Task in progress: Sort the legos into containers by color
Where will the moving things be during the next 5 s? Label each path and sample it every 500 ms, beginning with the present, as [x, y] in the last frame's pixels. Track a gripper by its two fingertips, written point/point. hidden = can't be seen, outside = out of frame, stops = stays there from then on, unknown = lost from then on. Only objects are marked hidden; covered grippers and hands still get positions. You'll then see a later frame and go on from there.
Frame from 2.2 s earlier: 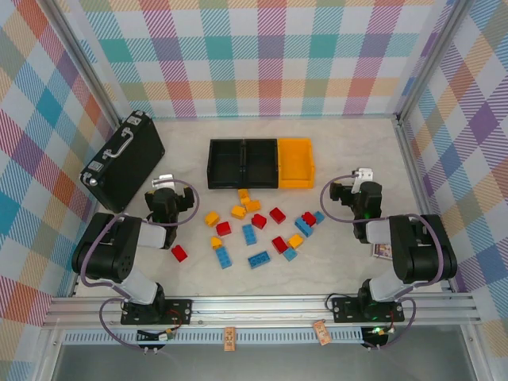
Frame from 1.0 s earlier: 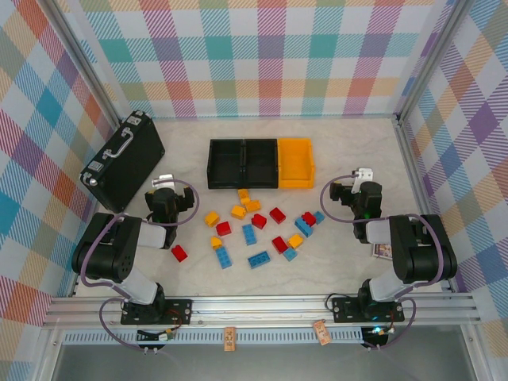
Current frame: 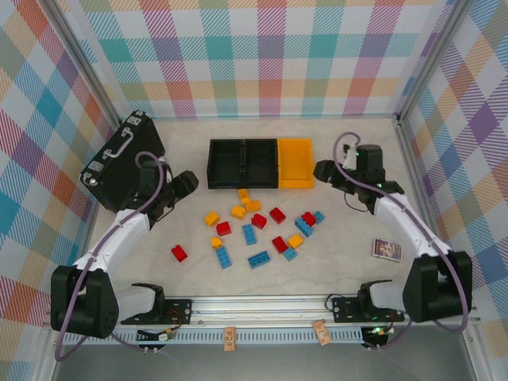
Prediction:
red lego brick: [277, 215] [277, 215] [277, 215] [278, 215] [291, 189] [297, 173] stops
robot's left gripper: [179, 188]/[193, 179] [209, 224]/[225, 218] [207, 227]/[223, 220] [206, 228]/[222, 221] [220, 221]/[237, 216] [241, 209]/[257, 206] [238, 211]/[255, 207] [230, 214]/[247, 211] [227, 218]/[243, 216] [231, 212]/[247, 213] [230, 210]/[244, 212]
robot's right gripper: [316, 169]/[330, 175] [278, 208]/[294, 205] [271, 218]/[286, 213] [275, 216]/[282, 213] [289, 184]/[296, 183] [292, 172]/[299, 172] [288, 172]/[301, 172] [291, 175]/[305, 176] [292, 202]/[306, 203] [293, 205]/[307, 207] [292, 207]/[306, 208]

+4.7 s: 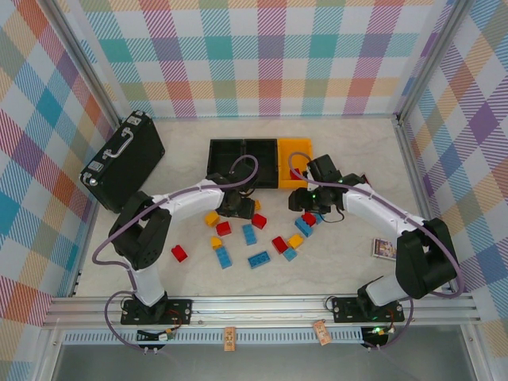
robot's left gripper: [230, 210]/[246, 212] [229, 211]/[243, 214] [227, 208]/[238, 210] [229, 206]/[236, 207] [237, 188]/[245, 188] [256, 172]/[263, 172] [253, 173]/[266, 173] [242, 178]/[256, 178] [220, 208]/[235, 206] [216, 225]/[234, 221] [218, 230]/[228, 227]

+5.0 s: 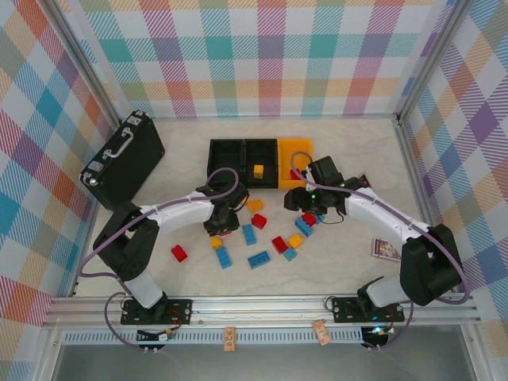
red lego brick: [223, 229] hidden hidden hidden hidden [298, 172] stops
robot's left gripper: [218, 230]/[229, 227] [230, 210]/[240, 208] [265, 180]/[275, 179] [290, 163]/[300, 162] [291, 166]/[306, 164] [287, 167]/[302, 166] [259, 188]/[275, 187] [231, 219]/[247, 216] [215, 256]/[235, 252] [213, 263]/[230, 259] [218, 259]/[227, 257]
robot's right gripper: [287, 204]/[301, 207] [292, 199]/[306, 202] [312, 197]/[325, 203] [315, 200]/[328, 206] [317, 199]/[330, 205] [316, 199]/[329, 205] [306, 201]/[319, 206] [294, 208]/[308, 212] [272, 226]/[284, 226] stops

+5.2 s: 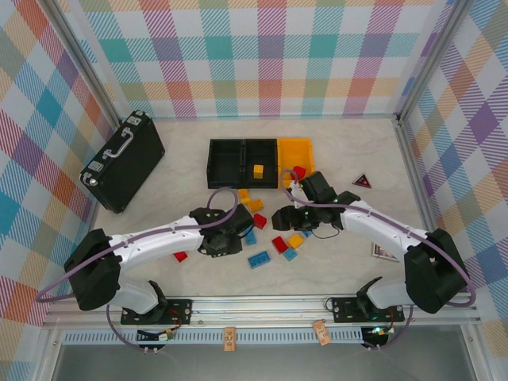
red lego brick: hidden [309, 218] [309, 218] [309, 218] [309, 218] [309, 218] [309, 218] [309, 218] [310, 219] [311, 215] [305, 177]
robot's left gripper: [222, 248]/[230, 246] [221, 195]/[229, 193] [222, 172]/[230, 171] [221, 173]/[231, 171] [220, 174]/[233, 171] [226, 185]/[240, 183] [231, 209]/[245, 207] [236, 214]/[250, 213] [236, 216]/[250, 214] stops
robot's right gripper: [273, 225]/[286, 225] [277, 206]/[290, 208] [278, 205]/[291, 207] [280, 204]/[293, 207] [282, 203]/[296, 205] [298, 202]/[314, 207] [302, 209]/[318, 216] [304, 212]/[319, 223] [304, 217]/[316, 226] [305, 214]/[315, 222] [302, 181]/[312, 188]

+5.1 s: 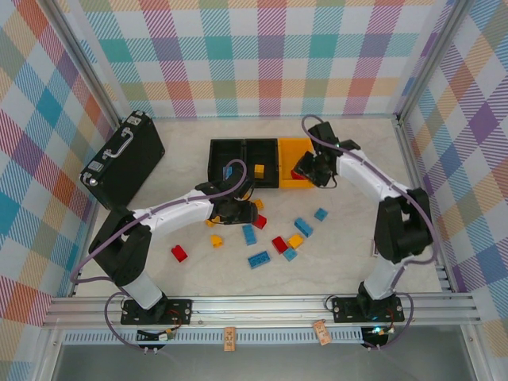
red lego brick: [304, 170] [300, 163] [294, 158] [292, 159] [294, 158] [294, 158] [294, 158] [294, 158] hidden [294, 158] [294, 158]
small blue lego brick: [321, 214] [321, 214] [321, 214] [321, 214] [321, 214] [321, 214] [321, 214] [321, 214] hidden hidden [220, 175]
robot's left gripper: [239, 218]/[252, 217] [239, 217]/[253, 216] [239, 217]/[253, 216] [242, 212]/[256, 210] [229, 214]/[244, 212] [220, 223]/[236, 220] [226, 227]/[241, 224] [225, 229]/[240, 225] [206, 240]/[221, 234] [197, 228]/[210, 219] [196, 228]/[208, 219]
robot's right gripper: [300, 173]/[310, 179] [293, 156]/[302, 162] [290, 158]/[302, 165] [292, 148]/[307, 156] [303, 178]/[319, 185] [315, 207]/[332, 214] [314, 215]/[328, 221] [316, 211]/[323, 214] [271, 178]/[279, 180] [229, 167]/[237, 168] [218, 172]/[228, 173]

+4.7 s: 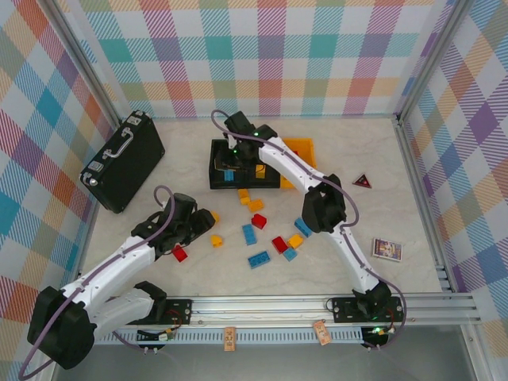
yellow lego brick: [211, 218] [211, 218] [211, 218] [211, 218] [211, 218] [212, 217] hidden hidden [268, 171] stops
robot's left gripper: [196, 228]/[209, 219] [196, 229]/[209, 220] [195, 231]/[208, 222] [195, 230]/[211, 219] [200, 223]/[218, 212] [206, 221]/[214, 215] [221, 194]/[230, 189] [252, 174]/[261, 172] [263, 171]/[273, 169] [261, 171]/[276, 168] [253, 177]/[268, 174]
robot's right gripper: [220, 167]/[228, 168] [216, 170]/[228, 172] [224, 167]/[236, 168] [254, 198]/[267, 197] [272, 218]/[287, 218] [273, 218]/[287, 219] [281, 208]/[295, 211] [291, 207]/[305, 211] [293, 210]/[306, 214] stops

